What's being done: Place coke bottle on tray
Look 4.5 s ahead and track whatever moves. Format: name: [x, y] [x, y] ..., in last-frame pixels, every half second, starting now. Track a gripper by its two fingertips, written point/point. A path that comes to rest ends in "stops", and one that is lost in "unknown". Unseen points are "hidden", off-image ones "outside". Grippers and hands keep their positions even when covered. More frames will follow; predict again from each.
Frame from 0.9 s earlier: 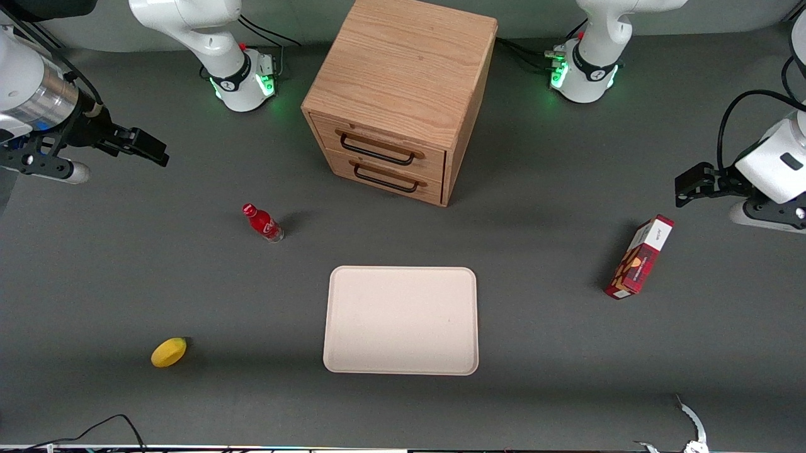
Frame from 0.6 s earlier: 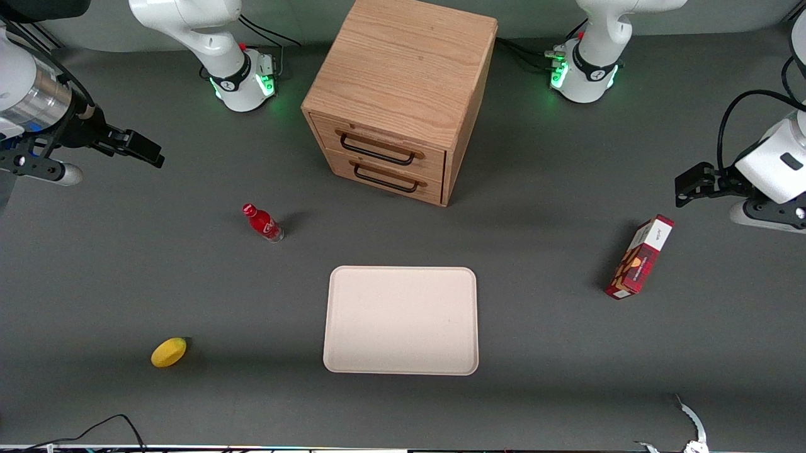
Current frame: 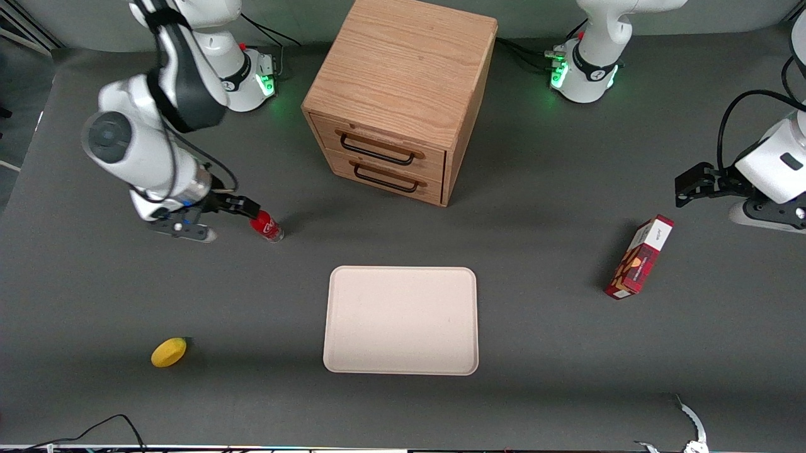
red coke bottle: [263, 223] [263, 223] [263, 223] [253, 222] [236, 228] [258, 263] [317, 316] [334, 336] stops
gripper: [220, 209]/[255, 216] [239, 210]/[272, 216] [247, 212]/[263, 215] [246, 214]/[258, 216] [199, 201]/[213, 203] [240, 250]/[254, 254] [308, 308]/[319, 314] [318, 319]/[331, 326] [298, 300]/[334, 318] [177, 193]/[226, 202]

